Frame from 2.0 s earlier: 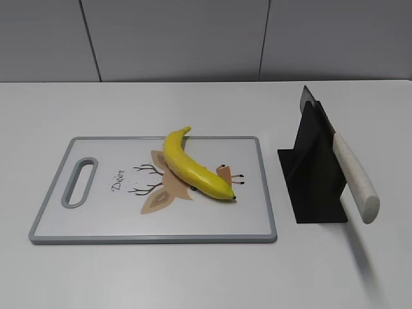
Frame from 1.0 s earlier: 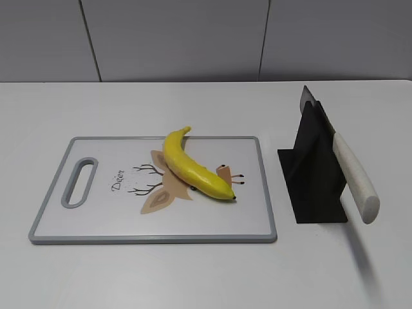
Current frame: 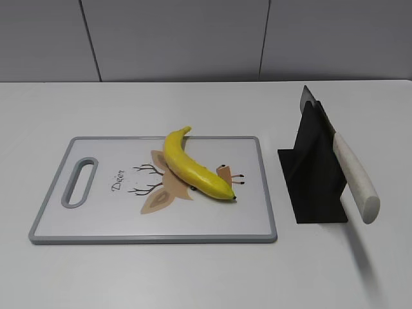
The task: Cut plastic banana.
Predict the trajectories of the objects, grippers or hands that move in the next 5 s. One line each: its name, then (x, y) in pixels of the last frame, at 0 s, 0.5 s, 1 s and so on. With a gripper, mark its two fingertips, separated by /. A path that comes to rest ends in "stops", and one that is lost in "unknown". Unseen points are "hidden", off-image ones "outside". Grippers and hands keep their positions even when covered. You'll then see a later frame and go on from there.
white-handled kitchen knife: (340, 152) (340, 152) (340, 152) (340, 152) (340, 152) (340, 152) (344, 151) (356, 141) (360, 117) (342, 85) (307, 78)
robot's right gripper: outside outside outside (349, 158)/(393, 147) (336, 188)/(380, 179) (330, 197)/(365, 190) (342, 195)/(356, 192) (354, 175)/(369, 173) (373, 151)/(387, 148) (363, 100)/(376, 94) (327, 93)/(335, 83)

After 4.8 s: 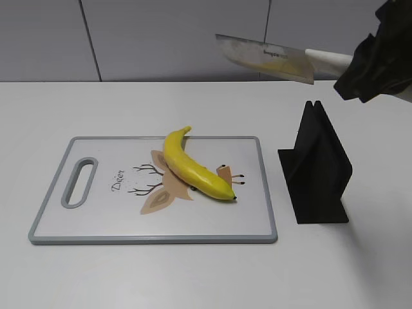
white-handled kitchen knife: (320, 69) (287, 91) (225, 104) (211, 100) (197, 95) (194, 102) (195, 112) (198, 121) (205, 126) (211, 140) (212, 147)
robot's left gripper: outside outside outside (76, 80)/(74, 121) (109, 86)/(106, 123) (105, 105)/(105, 107) (119, 105)/(119, 105) (132, 137)/(132, 137) (144, 135)/(144, 135) (152, 157)/(152, 157) (157, 156)/(157, 156)
robot's right gripper: (342, 89)/(352, 80) (315, 106)/(321, 96) (273, 115)/(273, 104) (255, 119)/(255, 109) (238, 104)/(238, 95) (239, 103)/(239, 93) (246, 115)/(245, 106) (251, 135)/(249, 127) (258, 135)/(256, 127) (259, 160)/(257, 152) (261, 166)/(259, 159)

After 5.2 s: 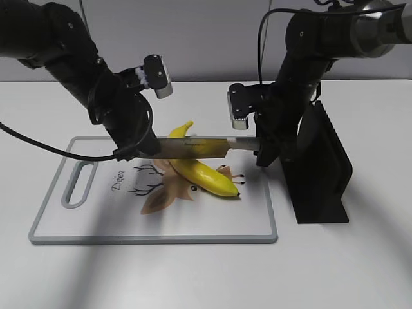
white-handled kitchen knife: (212, 147) (210, 132) (208, 111) (207, 104) (212, 113) (219, 121) (244, 124) (267, 105) (297, 83) (335, 87) (354, 83)
robot's left gripper: (157, 156)/(157, 157) (155, 142)/(155, 142) (146, 127)/(146, 127) (133, 112)/(133, 112) (127, 133)/(127, 134) (131, 121)/(132, 127) (125, 56)/(144, 93) (49, 7)/(83, 31) outside/(7, 39) outside outside
robot's right gripper: (260, 165)/(258, 157) (262, 146)/(260, 139) (262, 118)/(261, 109) (266, 114)/(266, 105) (276, 143)/(275, 133) (278, 141)/(278, 130) (290, 140)/(290, 131) (298, 116)/(303, 109) (315, 92)/(326, 88) (356, 119)/(369, 116) (366, 110)/(380, 109)

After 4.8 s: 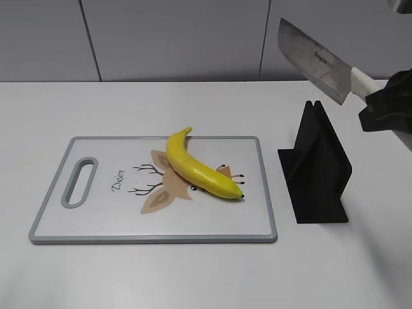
white-handled kitchen knife: (353, 87) (355, 78) (360, 78) (372, 99) (368, 114) (365, 121) (361, 120) (352, 130) (343, 142) (339, 146) (338, 147)
robot's right gripper: (370, 119)/(383, 117) (366, 110)/(380, 108) (367, 109)/(382, 108) (379, 126)/(394, 127) (359, 148)/(373, 148) (366, 142)/(380, 142) (361, 139)/(375, 139) (351, 152)/(365, 153) (344, 160)/(358, 160) (322, 167)/(363, 167) (354, 138)/(398, 128)

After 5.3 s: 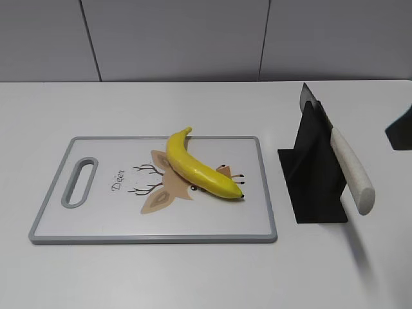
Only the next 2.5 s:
robot's right gripper: (403, 140)/outside outside outside outside stops

